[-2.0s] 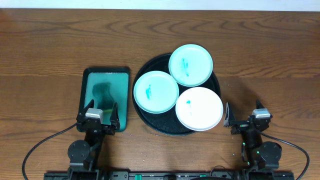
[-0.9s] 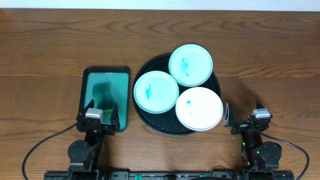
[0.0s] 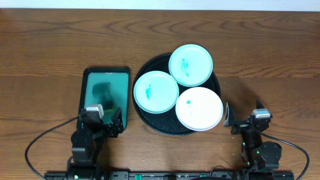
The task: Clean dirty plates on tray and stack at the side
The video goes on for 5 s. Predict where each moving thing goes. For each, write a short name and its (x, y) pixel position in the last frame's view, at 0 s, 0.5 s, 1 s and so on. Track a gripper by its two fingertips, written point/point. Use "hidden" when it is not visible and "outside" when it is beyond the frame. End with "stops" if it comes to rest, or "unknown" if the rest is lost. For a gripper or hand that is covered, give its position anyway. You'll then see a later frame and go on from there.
robot's left gripper: (101, 109)/(120, 108) (97, 98)/(117, 93) (100, 107)/(120, 100) (100, 106)/(120, 100) (100, 106)/(120, 100) (101, 105)/(120, 99) stops
robot's right gripper: (228, 103)/(255, 101) (228, 103)/(255, 101) (228, 103)/(255, 101) (215, 110)/(239, 101) (212, 87)/(233, 82) (186, 85)/(208, 80) (177, 87)/(200, 83) (173, 79)/(193, 80) (166, 89)/(184, 90) (167, 89)/(176, 90) (174, 91)/(174, 91)

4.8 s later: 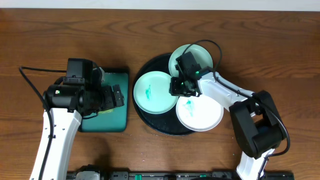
green and yellow sponge: (103, 98) (103, 98) (103, 98) (103, 98) (104, 98) (102, 86) (100, 74) (98, 64) (103, 68) (106, 85) (107, 95)
robot's left gripper: (99, 105)/(123, 98) (99, 105)/(122, 98) (93, 98)/(109, 93) (96, 100)/(108, 96) (104, 98)/(105, 98) (102, 88)/(103, 87) (95, 70)/(97, 69) (93, 68)/(95, 68) (95, 71)/(97, 71) (105, 85)/(107, 84) (106, 91)/(108, 91)

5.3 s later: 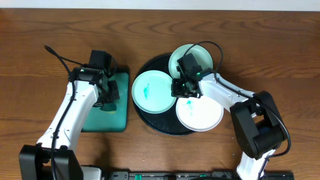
green and yellow sponge: (107, 99) (130, 94) (147, 94) (157, 95) (164, 94) (158, 89) (146, 92) (147, 100) (153, 102) (158, 102) (153, 101)
mint green plate: (154, 91) (154, 91) (155, 91) (156, 91) (156, 91) (156, 91) (154, 94) (156, 97) stops
mint green plate: (190, 65) (190, 65) (191, 65) (191, 65) (191, 65) (191, 65) (186, 63) (182, 62) stops
white plate: (199, 109) (199, 109) (200, 109) (200, 109) (200, 109) (200, 109) (201, 106) (203, 102) (205, 101) stops
robot's left gripper: (106, 98)/(108, 98) (131, 91)/(132, 91) (147, 93)/(148, 93) (162, 94)/(163, 93) (168, 91)/(169, 91) (153, 87)/(154, 86) (134, 96)/(135, 95) (144, 102)/(145, 102) (165, 102)/(166, 102) (173, 101)/(174, 100) (151, 98)/(153, 98)

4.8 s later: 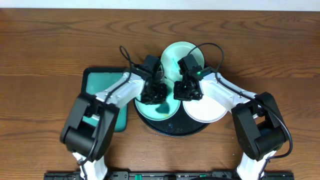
green and yellow sponge: (161, 102) (142, 100) (123, 98) (108, 96) (106, 95) stops
mint green plate: (158, 98) (158, 98) (158, 98) (158, 98) (156, 97) (155, 99) (157, 87) (187, 107) (170, 116) (166, 88) (171, 82)
robot's left gripper: (164, 101)/(166, 101) (137, 91)/(139, 91) (102, 91)/(103, 90) (104, 96)/(110, 94) (91, 96)/(109, 87) (95, 101)/(113, 90) stops
robot's right gripper: (178, 97)/(178, 97) (178, 97)/(178, 97) (178, 97)/(178, 97) (178, 97)/(178, 97) (177, 97)/(177, 97) (175, 103)/(175, 103) (180, 88)/(180, 88) (210, 108)/(210, 108) (193, 114)/(193, 114) (188, 80)/(188, 80) (192, 77)/(192, 77)

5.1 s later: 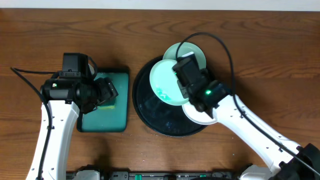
mint green plate: (173, 82) (176, 71) (180, 72) (182, 73) (177, 76) (160, 89) (174, 82) (195, 79) (222, 78) (248, 76) (259, 75)
robot's right gripper: (193, 76)/(193, 76) (190, 69)/(190, 69) (189, 68)/(189, 68) (188, 69)/(188, 69) (189, 69)/(189, 69) (177, 76)/(177, 76) (191, 81)/(191, 81) (228, 66)/(228, 66) (277, 81)/(277, 81) (272, 88)/(276, 95) (276, 67)/(291, 86)

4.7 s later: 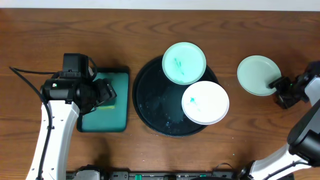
mint green plate: (184, 63) (184, 63) (184, 63) (184, 63) (184, 63) (181, 66) (174, 73) (167, 80) (165, 81) (163, 82) (162, 82)
robot's left gripper: (94, 104)/(112, 93) (94, 104)/(112, 93) (94, 104)/(112, 93) (94, 104)/(112, 93) (94, 105)/(113, 94) (94, 105)/(113, 94) (94, 105)/(113, 94) (94, 105)/(113, 94) (94, 105)/(113, 94) (92, 100)/(103, 94) (99, 94)/(109, 91)
robot's right gripper: (268, 87)/(277, 101) (264, 63)/(283, 80) (213, 66)/(233, 67) (202, 57)/(215, 55) (195, 55)/(206, 53) (196, 56)/(199, 56) (197, 60)/(197, 60) (186, 71)/(186, 71) (182, 77)/(182, 77) stops

